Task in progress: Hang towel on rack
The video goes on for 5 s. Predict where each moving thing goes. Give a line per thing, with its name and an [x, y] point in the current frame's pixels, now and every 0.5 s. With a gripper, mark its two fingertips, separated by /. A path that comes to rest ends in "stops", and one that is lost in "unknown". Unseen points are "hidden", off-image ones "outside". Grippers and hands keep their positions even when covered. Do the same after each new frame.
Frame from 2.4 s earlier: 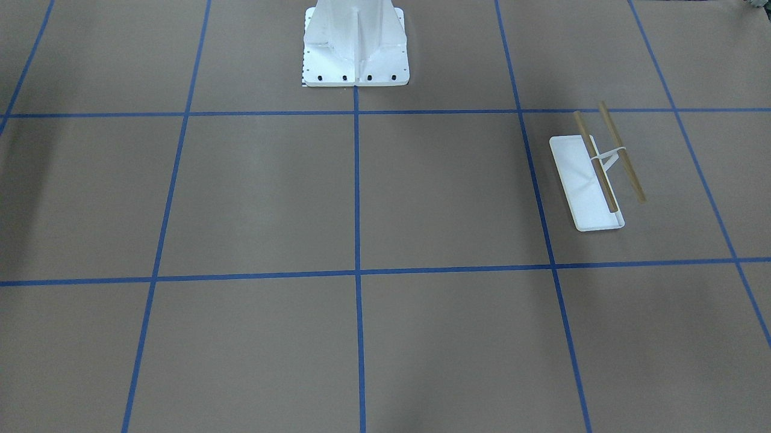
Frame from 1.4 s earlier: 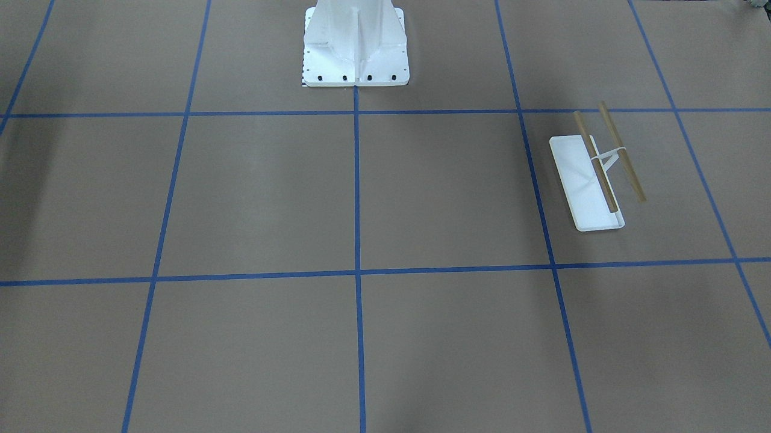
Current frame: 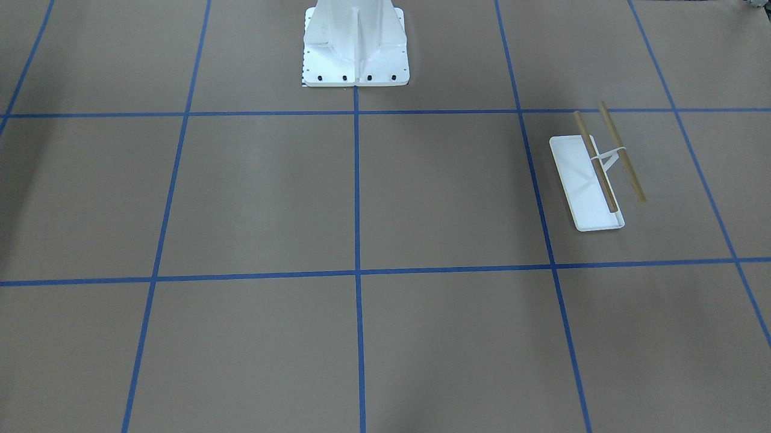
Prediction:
grey and blue towel: hidden hidden hidden hidden hidden hidden hidden hidden [21, 251] [93, 212] [186, 162]
robot's left gripper: outside outside outside outside outside outside outside outside outside outside/[763, 222] [639, 241]/[602, 251]
robot's right gripper: outside outside outside outside outside outside outside outside outside [83, 179]/[81, 180] [198, 116]/[197, 117]

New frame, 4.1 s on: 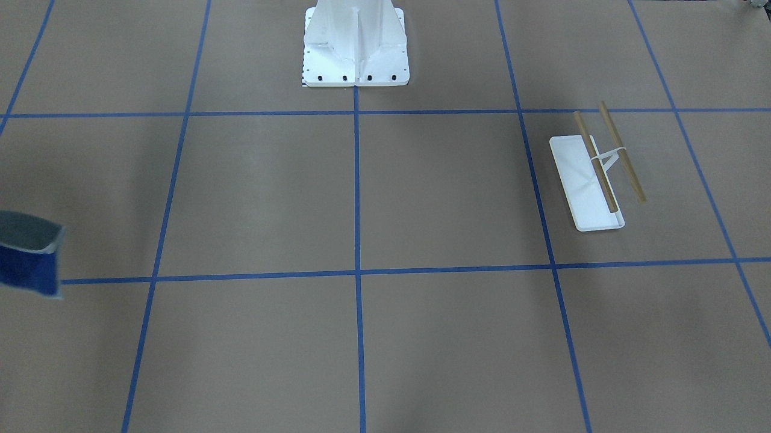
grey and blue towel: [21, 251] [114, 201] [207, 151] [264, 123] [277, 120] [287, 118] [291, 117] [291, 117] [292, 117] [321, 135] [408, 160]
robot's left gripper: outside outside/[729, 233] [609, 239]/[572, 251] [487, 207]/[452, 227] [380, 162]/[342, 179] [327, 136]/[284, 149] [308, 142]/[266, 151] [297, 146]/[269, 152] [284, 150]/[283, 150] [291, 156]/[290, 156] [362, 162]/[361, 162]
robot's right gripper: outside [115, 163]/[113, 164] [213, 109]/[211, 109] [251, 99]/[250, 100] [267, 98]/[266, 99] [274, 95]/[272, 95] [279, 90]/[278, 90] [279, 90]/[277, 90] [279, 89]/[277, 90] [276, 77]/[255, 87] [215, 79]/[158, 98]

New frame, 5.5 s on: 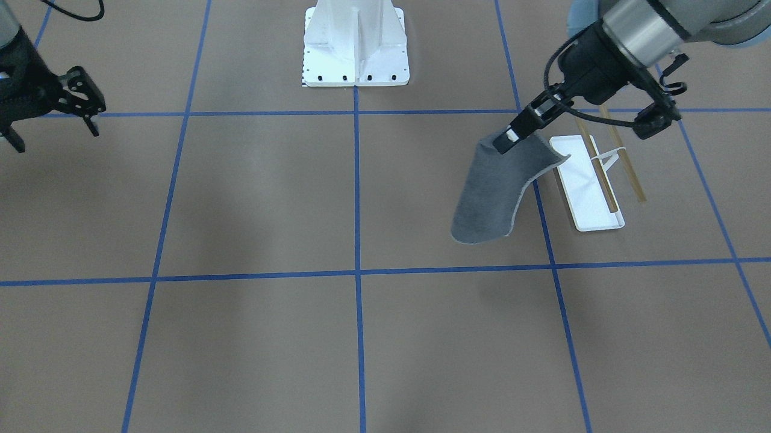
grey and blue towel: [499, 185] [551, 180] [602, 176] [610, 169] [615, 165] [614, 166] [608, 169] [603, 172] stops
robot's left gripper: [494, 152]/[493, 152] [579, 147]/[578, 148] [644, 148]/[644, 149] [665, 149]/[665, 149] [672, 153]/[672, 153] [675, 156]/[675, 156] [699, 157]/[690, 170] [762, 167]/[732, 178] outside outside outside
robot's right gripper: [97, 132]/[30, 147] [17, 178]/outside outside outside outside outside outside outside outside outside outside

